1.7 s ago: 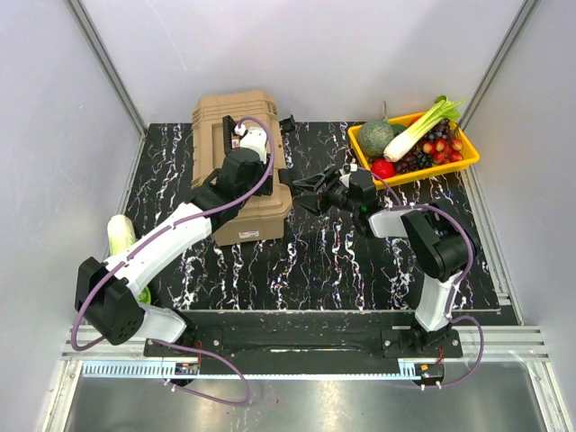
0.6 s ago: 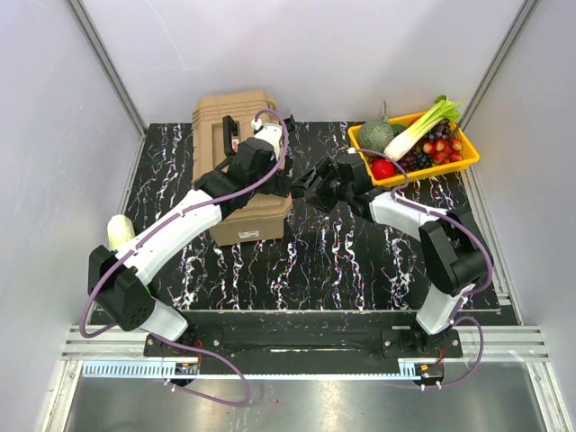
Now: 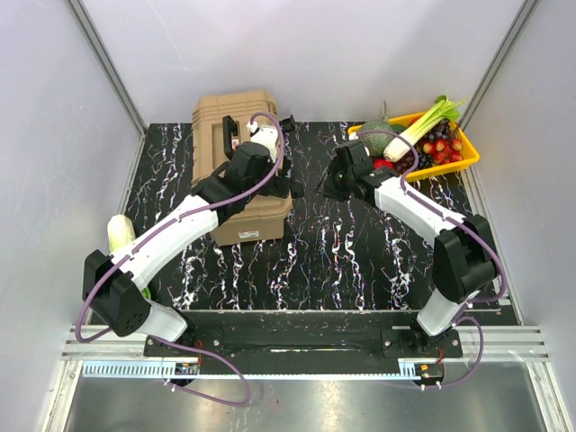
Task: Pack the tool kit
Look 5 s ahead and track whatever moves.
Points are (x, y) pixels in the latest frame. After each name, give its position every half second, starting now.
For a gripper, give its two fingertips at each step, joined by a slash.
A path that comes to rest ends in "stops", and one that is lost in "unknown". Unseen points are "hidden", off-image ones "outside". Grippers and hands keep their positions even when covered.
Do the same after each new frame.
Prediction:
tan plastic toolbox: (240, 167) (240, 167) (240, 167) (240, 167) (240, 167) (240, 167) (240, 167) (240, 167) (240, 167) (241, 169) (242, 182)
left gripper: (288, 195)/(287, 167) (279, 191)/(273, 166) (273, 187)/(261, 166) (276, 186)/(259, 168) (279, 184)/(259, 168) (281, 184)/(259, 168) (265, 191)/(254, 162) (222, 178)/(206, 144) (211, 176)/(193, 145) (212, 180)/(192, 151) (211, 194)/(190, 169)
right gripper: (316, 189)/(326, 197) (300, 183)/(308, 197) (287, 178)/(295, 198) (288, 179)/(295, 201) (288, 180)/(295, 203) (289, 181)/(296, 205) (307, 177)/(307, 194) (305, 156)/(300, 171) (292, 152)/(286, 165) (284, 155)/(276, 166) (279, 176)/(271, 186)

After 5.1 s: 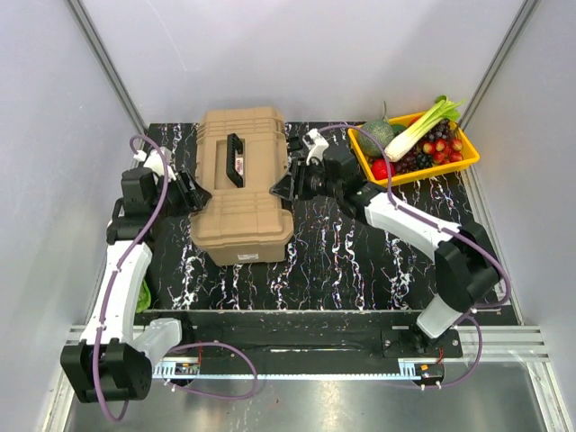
tan plastic toolbox: (242, 185) (238, 197) stops
left gripper: (211, 197)/(189, 174) (212, 197)/(189, 170) (214, 177)/(190, 149) (215, 162)/(192, 132) (216, 169)/(194, 138) (218, 177)/(198, 146) stops
right gripper: (278, 182)/(270, 192) (269, 188)/(261, 199) (300, 181)/(301, 195) (323, 175)/(333, 192) (313, 174)/(321, 191) (296, 168)/(301, 185) (293, 157)/(295, 174) (292, 154)/(293, 172) (292, 153)/(293, 170) (292, 150)/(293, 166) (292, 150)/(295, 165)

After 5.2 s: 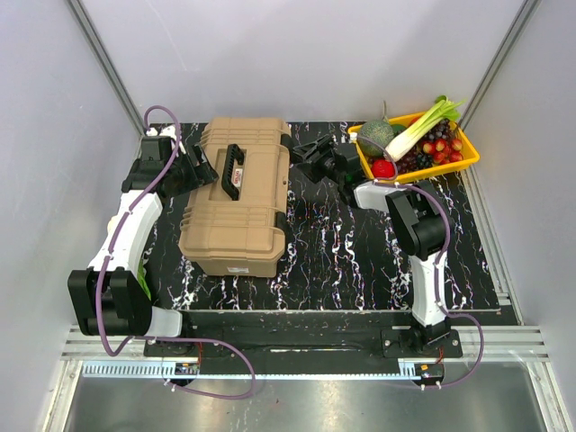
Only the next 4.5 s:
tan plastic toolbox: (238, 197) (237, 196) (237, 196) (237, 196) (237, 196) (237, 196) (239, 191) (244, 187) stops
left gripper: (218, 177)/(198, 146) (216, 177)/(197, 145) (212, 171)/(194, 139) (214, 164)/(197, 131) (218, 163)/(202, 130) (217, 165)/(199, 134) (220, 160)/(199, 130) (223, 151)/(204, 120) (212, 159)/(195, 127) (188, 225)/(198, 197)
right gripper: (292, 150)/(296, 166) (291, 150)/(298, 166) (316, 150)/(315, 163) (303, 145)/(304, 162) (291, 143)/(294, 162) (290, 144)/(293, 164) (292, 146)/(293, 166) (308, 146)/(306, 167) (359, 129)/(353, 152) (413, 165)/(399, 193)

